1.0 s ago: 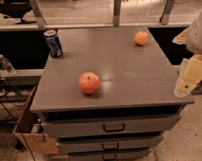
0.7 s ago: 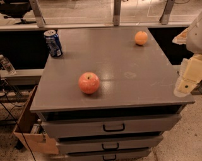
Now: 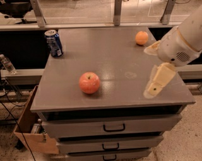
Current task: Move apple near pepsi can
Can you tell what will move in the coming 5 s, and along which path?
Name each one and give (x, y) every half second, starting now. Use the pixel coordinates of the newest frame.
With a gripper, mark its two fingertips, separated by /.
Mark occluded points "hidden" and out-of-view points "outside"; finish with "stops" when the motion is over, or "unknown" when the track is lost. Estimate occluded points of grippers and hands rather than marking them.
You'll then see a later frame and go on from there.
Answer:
red apple: (89, 83) (89, 83) (89, 83) (89, 82) (91, 80) (92, 77) (100, 69) (106, 61) (99, 59) (84, 51) (76, 47)
robot gripper: (145, 51)/(147, 96) (120, 53)/(123, 95) (104, 55)/(106, 97) (94, 59)/(95, 98) (92, 62)/(91, 93) (89, 66)/(87, 88) (96, 59)/(94, 78) (102, 51)/(99, 70) (95, 50)/(92, 68) (81, 43)/(78, 59) (73, 39)/(69, 54)

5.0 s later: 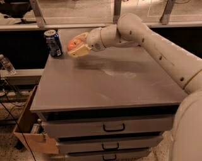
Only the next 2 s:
red apple: (76, 47) (73, 48) (71, 48) stops
robot gripper: (73, 39)/(69, 54) (71, 40)/(67, 53) (69, 41)/(64, 53) (72, 39)/(65, 55) (79, 35)/(65, 59)

